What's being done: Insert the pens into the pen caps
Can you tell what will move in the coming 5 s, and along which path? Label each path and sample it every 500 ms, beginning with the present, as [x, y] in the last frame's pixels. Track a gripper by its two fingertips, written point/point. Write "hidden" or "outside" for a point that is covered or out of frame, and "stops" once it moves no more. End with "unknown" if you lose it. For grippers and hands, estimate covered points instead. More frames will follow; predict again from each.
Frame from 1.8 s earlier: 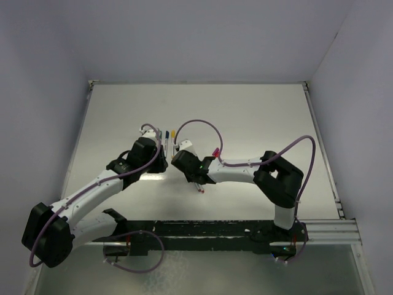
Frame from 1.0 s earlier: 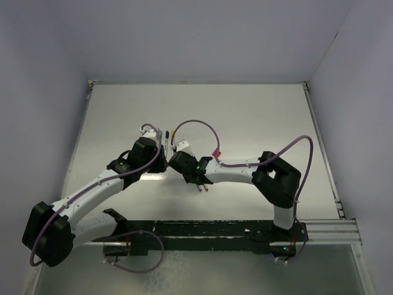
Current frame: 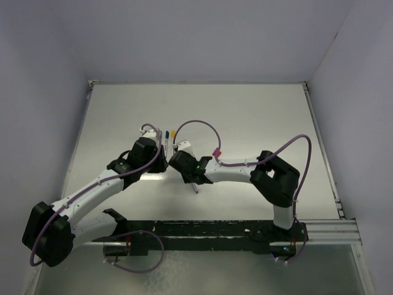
white pen with magenta end: [191, 180] [194, 168] [197, 161] [199, 154] [198, 152] [193, 154] [192, 156] [185, 163] [178, 170] stops
robot's left gripper: [161, 164]/[167, 164] [163, 163]/[169, 163] [182, 161]/[187, 163] [194, 159]/[199, 162] [196, 158]/[200, 161] [197, 158]/[199, 158] [195, 159]/[195, 159] [187, 166]/[187, 166] [180, 174]/[180, 174] stops
robot's right gripper: [189, 175]/[189, 175] [193, 162]/[193, 162] [200, 151]/[200, 151] [199, 147]/[199, 147] [197, 147]/[197, 146] [192, 149]/[192, 149] [192, 151]/[194, 150] [207, 134]/[215, 134] [210, 139]/[215, 140] [211, 146]/[217, 146] [212, 149]/[217, 149]

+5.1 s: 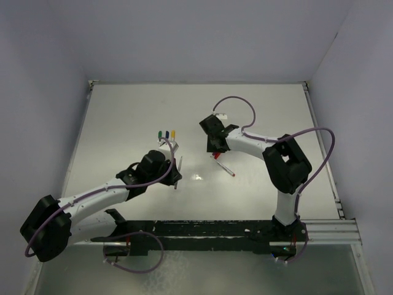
white pen with magenta end: [178, 172] [178, 172] [178, 172] [179, 170] [181, 167] [188, 162] [196, 157] stops
magenta pen cap: [216, 151] [216, 151] [215, 152] hidden hidden [208, 136] [205, 131] [202, 130] [200, 131] [199, 132] [198, 133]
robot's left gripper: [181, 176]/[181, 176] [181, 177]/[181, 177] [181, 177]/[181, 177] [181, 177]/[181, 177] [181, 175]/[181, 175] [192, 164]/[192, 164] [201, 160]/[201, 160] stops
robot's right gripper: [212, 149]/[217, 149] [213, 150]/[218, 150] [213, 149]/[216, 149] [213, 149]/[214, 149] [211, 147]/[212, 147] [210, 134]/[210, 134] [205, 128]/[205, 127] [202, 126]/[202, 126] [200, 128]/[200, 128] stops

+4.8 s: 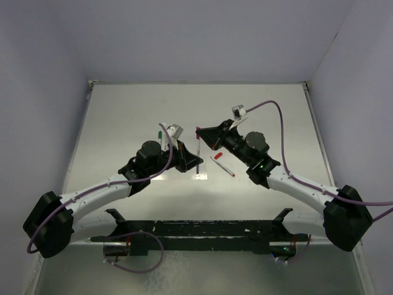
white pen with magenta end: [198, 155] [197, 158] [196, 159] [196, 159] [195, 158] [194, 157] [193, 155] [191, 154] [189, 154] [188, 148] [188, 144]
magenta pen cap: [198, 133] [198, 133] [197, 134] [197, 135] [195, 136] [194, 137] [193, 139] [189, 138] [187, 139] [187, 132] [189, 130]
robot's left gripper: [202, 160]/[202, 160] [201, 162]/[201, 162] [200, 163]/[200, 163] [200, 162]/[200, 162] [200, 162]/[200, 162] [199, 161]/[199, 161] [198, 158]/[198, 158] [195, 155]/[195, 155] [192, 155]/[192, 155] [192, 154]/[192, 154] [189, 151]/[189, 151]
robot's right gripper: [198, 130]/[198, 130] [197, 130]/[198, 130] [197, 131]/[197, 131] [196, 132]/[197, 131] [195, 133]/[196, 133] [194, 133]/[195, 133] [192, 138]/[192, 138] [188, 138]/[188, 138] [185, 139]/[186, 139] [186, 136]/[187, 136] [194, 129]/[203, 127]

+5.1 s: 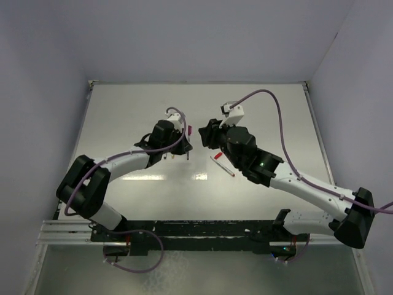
white pen with magenta end: [189, 144] [184, 141] [182, 143] stops
white pen with red end: [222, 167] [222, 167] [222, 167] [222, 167] [222, 167] [222, 167] [222, 167] [222, 167] [218, 167] [213, 168] [208, 155]
magenta pen cap: [190, 130] hidden hidden hidden hidden [182, 134] stops
robot's left gripper: [191, 147]/[191, 147] [186, 143]/[186, 143] [180, 147]/[181, 147] [180, 146]/[182, 146] [178, 147]/[182, 147] [178, 140]/[183, 140] [178, 152]/[184, 152] [176, 155]/[182, 155] [176, 155]/[182, 156] [176, 157]/[182, 157] [185, 164]/[190, 166]
robot's right gripper: [200, 128]/[209, 127] [212, 146]/[221, 145] [214, 150]/[223, 149] [214, 150]/[223, 149] [214, 151]/[223, 150] [221, 160]/[229, 159] [219, 162]/[225, 160] [219, 165]/[224, 163] [217, 165]/[219, 164] [211, 168]/[211, 168] [207, 152]/[207, 152]

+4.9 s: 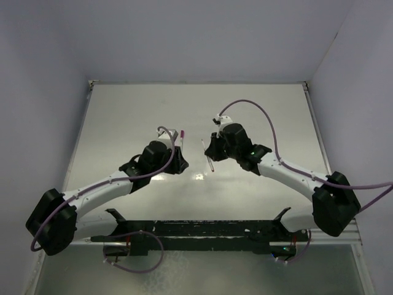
white pen with red end: [208, 155] [209, 153] [209, 151] [206, 152] [204, 152] [202, 154] [194, 159] [185, 164] [181, 166] stops
robot's left gripper: [183, 163]/[188, 164] [199, 161]/[203, 163] [205, 161]/[209, 165] [206, 161]/[210, 164] [208, 161]/[209, 162] [207, 161]/[208, 161] [196, 166]/[196, 166] [188, 173]/[189, 174] [182, 176]/[183, 176] stops
robot's right gripper: [207, 152]/[207, 152] [210, 146]/[210, 146] [209, 148]/[209, 147] [205, 149]/[205, 149] [203, 150]/[203, 150] [202, 151]/[202, 151] [208, 152]/[211, 151] [221, 152]/[226, 152] [218, 157]/[225, 158] [220, 152]/[226, 154] [220, 150]/[225, 152]

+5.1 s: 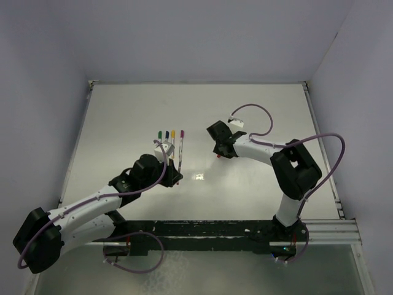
white pen with red end: [180, 167] [180, 168] [180, 168] [181, 167] [181, 167] [184, 166] [197, 167] [207, 169] [209, 166] stops
red pen cap: [219, 155] [219, 155] [220, 154] [220, 154] [220, 153] [219, 146] [222, 141] [218, 139] [213, 141] [211, 142] [210, 143]
robot's left gripper: [181, 175]/[182, 175] [181, 176]/[182, 176] [181, 176]/[182, 176] [182, 175]/[183, 175] [182, 175]/[183, 175] [185, 174]/[186, 174] [201, 177]/[201, 177] [210, 178]/[210, 178] [211, 176]/[212, 176] stops
robot's right gripper: [220, 150]/[225, 152] [220, 151]/[225, 153] [221, 152]/[224, 153] [220, 150]/[225, 151] [221, 150]/[223, 151] [218, 142]/[220, 142] [222, 136]/[223, 136] [218, 135]/[219, 134] [212, 137]/[213, 137] [210, 139]/[211, 138] [208, 141]/[209, 140]

